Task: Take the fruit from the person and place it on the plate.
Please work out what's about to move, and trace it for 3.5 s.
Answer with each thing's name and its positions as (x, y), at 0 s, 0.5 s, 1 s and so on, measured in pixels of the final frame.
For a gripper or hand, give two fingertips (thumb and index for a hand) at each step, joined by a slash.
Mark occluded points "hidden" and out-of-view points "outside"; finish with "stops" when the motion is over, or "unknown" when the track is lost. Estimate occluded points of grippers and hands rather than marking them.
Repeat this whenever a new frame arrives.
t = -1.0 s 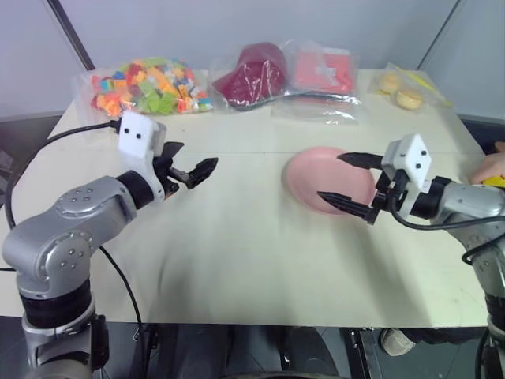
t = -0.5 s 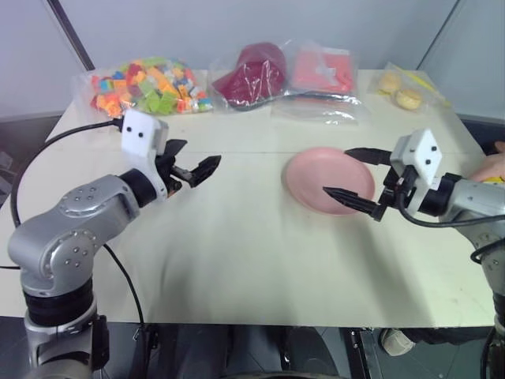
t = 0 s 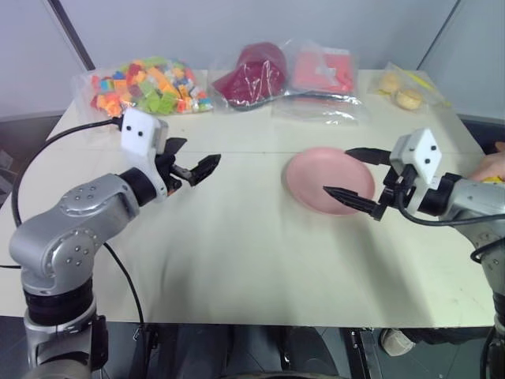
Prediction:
yellow banana: (498, 187) (491, 186) (305, 60) (300, 77) (305, 75) (316, 111) (327, 146) (331, 170)
right gripper: (345, 152)/(323, 187) (345, 152)/(323, 186) (345, 152)/(323, 186) (329, 104)/(300, 130) (311, 107)/(275, 123) (317, 136)/(291, 149) (324, 166)/(306, 174) (327, 187)/(312, 193)
person's hand: (477, 186)/(466, 180) (472, 184)/(462, 179) (317, 32)/(304, 28) (309, 54)/(292, 47) (315, 54)/(296, 47) (385, 111)/(364, 93) (454, 168)/(432, 140) (480, 191)/(451, 160)

